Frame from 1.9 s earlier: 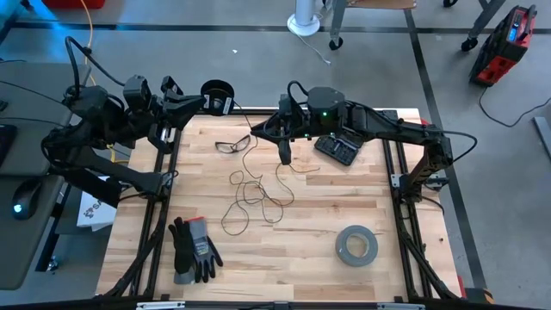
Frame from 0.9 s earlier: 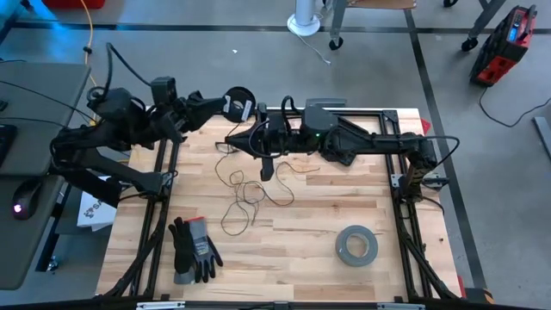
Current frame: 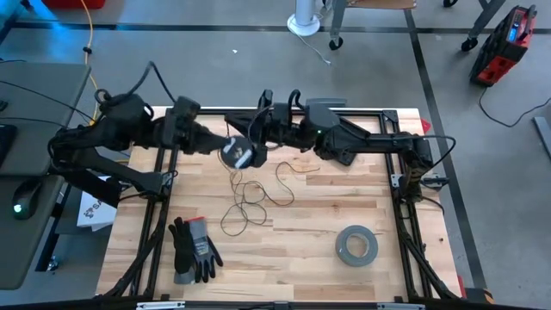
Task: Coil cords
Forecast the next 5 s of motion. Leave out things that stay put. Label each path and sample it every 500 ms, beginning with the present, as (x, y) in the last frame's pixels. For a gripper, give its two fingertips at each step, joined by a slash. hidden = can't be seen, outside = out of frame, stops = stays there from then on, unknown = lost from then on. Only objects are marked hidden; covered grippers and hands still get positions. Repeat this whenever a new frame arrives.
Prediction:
black cord spool: (238, 152) (220, 136) (210, 113) (209, 94) (215, 92) (226, 99) (231, 106) (235, 113) (242, 125) (243, 137) (233, 141)
robot's left gripper: (230, 141)/(230, 141) (207, 132)/(207, 132) (205, 111)/(205, 111) (201, 93)/(201, 93) (208, 97)/(208, 97) (216, 99)/(216, 99) (214, 96)/(214, 96) (220, 106)/(220, 106) (237, 124)/(236, 124) (232, 122)/(232, 122) (227, 141)/(227, 141)
robot's right gripper: (225, 117)/(225, 117) (230, 104)/(230, 104) (241, 102)/(241, 102) (255, 127)/(257, 118) (243, 134)/(248, 121) (245, 136)/(247, 127) (246, 132)/(246, 132) (229, 139)/(229, 139) (224, 133)/(224, 133) (224, 132)/(224, 132) (228, 114)/(228, 114)

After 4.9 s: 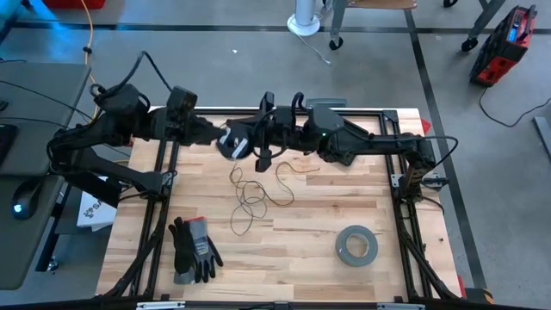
black cord spool: (235, 142) (229, 139) (211, 113) (203, 94) (215, 92) (224, 96) (223, 96) (224, 96) (241, 107) (244, 118) (241, 123)
thin yellow and black cord: (255, 190) (256, 186) (255, 185) (255, 182) (257, 179) (257, 181) stops
robot's left gripper: (229, 135)/(229, 135) (219, 129)/(219, 129) (198, 108)/(198, 108) (194, 99)/(194, 99) (205, 97)/(205, 97) (212, 99)/(212, 99) (212, 100)/(212, 100) (213, 99)/(213, 100) (232, 105)/(232, 105) (232, 116)/(232, 116) (231, 126)/(231, 126)
robot's right gripper: (227, 120)/(227, 120) (230, 107)/(230, 107) (236, 102)/(236, 102) (240, 128)/(240, 126) (241, 139)/(244, 127) (241, 140)/(243, 131) (242, 138)/(243, 134) (241, 138)/(241, 138) (222, 144)/(222, 144) (221, 137)/(221, 137) (222, 130)/(222, 130)

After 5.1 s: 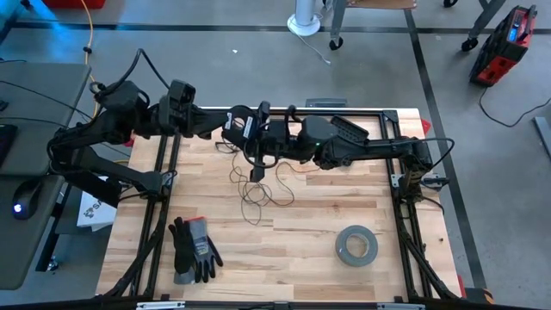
black cord spool: (240, 124) (237, 129) (226, 127) (217, 120) (233, 121) (247, 122) (250, 123) (254, 127) (256, 130) (255, 130) (248, 125)
robot's left gripper: (230, 127)/(230, 127) (220, 123)/(220, 123) (222, 126)/(222, 126) (205, 123)/(205, 123) (227, 123)/(227, 123) (237, 128)/(237, 128) (240, 126)/(240, 126) (234, 127)/(235, 132) (240, 130)/(241, 141) (241, 136)/(242, 141) (238, 134)/(238, 134)
robot's right gripper: (223, 128)/(223, 128) (225, 123)/(225, 123) (226, 117)/(226, 117) (244, 106)/(244, 106) (257, 134)/(257, 126) (257, 132)/(258, 122) (258, 131)/(258, 129) (262, 135)/(262, 135) (262, 137)/(262, 137) (262, 138)/(262, 138) (264, 131)/(264, 130)

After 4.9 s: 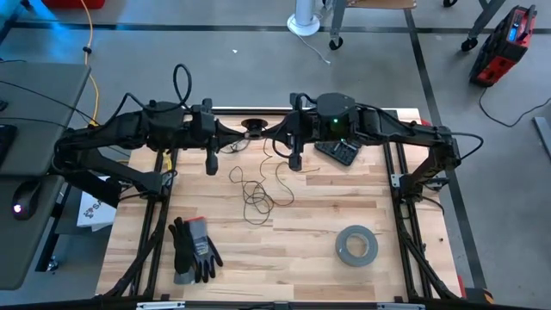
black cord spool: (254, 129) (226, 106) (217, 89) (218, 87) (218, 88) (221, 89) (222, 87) (222, 87) (225, 87) (232, 88) (243, 92)
thin yellow and black cord: (262, 187) (259, 182) (261, 177) stops
robot's left gripper: (241, 136)/(241, 136) (216, 116)/(216, 116) (207, 99)/(207, 99) (207, 98)/(207, 98) (207, 98)/(207, 98) (211, 99)/(210, 99) (212, 98)/(212, 98) (211, 97)/(211, 97) (211, 97)/(211, 97) (220, 95)/(220, 95) (232, 101)/(232, 101)
robot's right gripper: (262, 135)/(262, 135) (275, 131)/(278, 120) (242, 148)/(243, 137) (242, 140)/(242, 136) (239, 133)/(241, 124) (241, 123)/(244, 114) (240, 122)/(244, 113) (239, 120)/(241, 116) (241, 116)/(242, 113) (230, 133)/(230, 133) (225, 128)/(225, 128)

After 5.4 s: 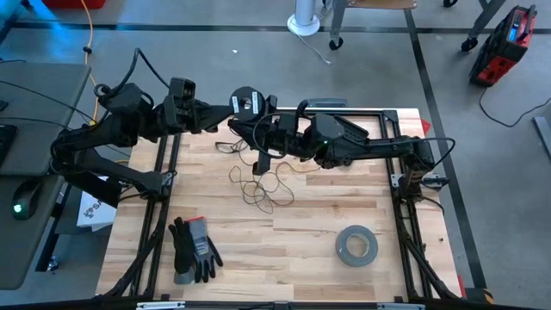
black cord spool: (246, 103) (245, 120) (230, 130) (220, 133) (218, 131) (220, 117) (222, 112) (222, 112) (225, 109) (228, 105) (231, 101)
robot's left gripper: (234, 110)/(234, 110) (234, 129)/(234, 129) (220, 147)/(220, 147) (204, 142)/(204, 142) (206, 139)/(206, 139) (210, 129)/(210, 129) (211, 121)/(211, 121) (212, 122)/(212, 122) (212, 123)/(212, 123) (212, 122)/(212, 122) (220, 112)/(220, 112)
robot's right gripper: (228, 121)/(228, 121) (231, 110)/(231, 110) (230, 111)/(230, 111) (227, 113)/(228, 110) (238, 116)/(239, 110) (247, 130)/(248, 124) (248, 136)/(249, 131) (249, 138)/(250, 133) (252, 138)/(253, 133) (252, 141)/(252, 135) (229, 150)/(229, 149)

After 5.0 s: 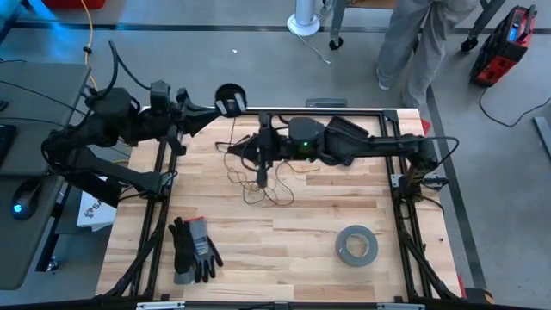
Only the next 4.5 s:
black cord spool: (231, 101) (236, 117) (238, 133) (228, 142) (218, 150) (214, 151) (223, 135) (237, 135) (243, 133) (246, 133)
thin yellow and black cord: (257, 177) (258, 178) (259, 180) (260, 182) stops
robot's left gripper: (220, 112)/(220, 112) (231, 124)/(231, 124) (225, 138)/(225, 138) (210, 146)/(210, 146) (201, 155)/(201, 155) (200, 155)/(200, 155) (214, 141)/(214, 141) (223, 140)/(223, 140) (230, 140)/(230, 140) (233, 138)/(233, 138)
robot's right gripper: (229, 150)/(229, 149) (223, 134)/(223, 134) (225, 120)/(225, 120) (227, 109)/(227, 109) (229, 107)/(229, 107) (238, 121)/(238, 121) (251, 136)/(251, 129) (252, 140)/(253, 131) (252, 142)/(252, 133) (250, 139)/(250, 138)

